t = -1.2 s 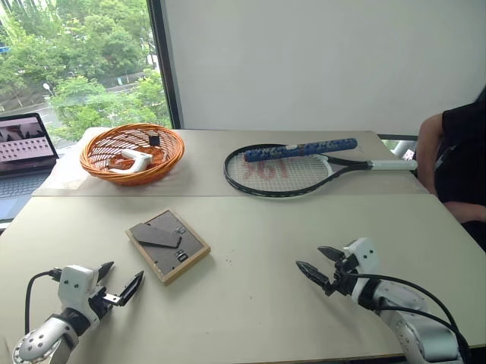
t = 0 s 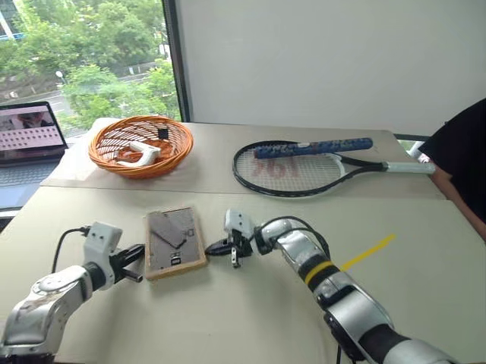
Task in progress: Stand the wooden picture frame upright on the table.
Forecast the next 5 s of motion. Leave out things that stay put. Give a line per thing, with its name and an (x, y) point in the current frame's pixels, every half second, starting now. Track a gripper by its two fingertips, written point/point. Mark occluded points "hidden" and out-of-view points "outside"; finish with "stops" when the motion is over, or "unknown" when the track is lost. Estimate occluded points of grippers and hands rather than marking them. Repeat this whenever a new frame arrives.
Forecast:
wooden picture frame: (175, 243) (193, 248) (198, 248) (200, 247) (201, 246) (204, 241) (209, 237) (212, 234) (206, 228) stops
left gripper: (144, 246)/(144, 249) (164, 250)/(166, 254) (179, 255)/(177, 262) (194, 260)/(188, 270) (209, 264)/(199, 278) (209, 263)/(202, 273) (212, 262)/(207, 269) (215, 260)/(210, 266) (207, 253)/(202, 261) stops
right gripper: (205, 253)/(207, 249) (226, 261)/(228, 258) (231, 263)/(233, 260) (229, 265)/(231, 262) (228, 268)/(229, 265) (235, 238)/(237, 232) (230, 226)/(235, 211) (219, 240)/(226, 215) (244, 228)/(248, 205) (237, 207)/(237, 213) (231, 200)/(229, 219)

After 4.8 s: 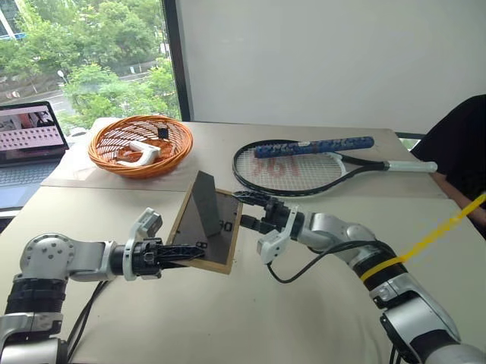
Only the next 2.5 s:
wooden picture frame: (205, 228) (204, 234) (235, 183) (242, 188) (237, 206) (234, 217)
left gripper: (204, 252)/(200, 260) (204, 254)/(200, 259) (153, 229)/(161, 237) (152, 225)/(164, 234) (161, 224)/(174, 234) (166, 221)/(180, 234)
right gripper: (232, 194)/(230, 218) (229, 209)/(229, 220) (249, 202)/(252, 197) (250, 219)/(254, 209) (244, 241)/(247, 232) (238, 262)/(241, 248)

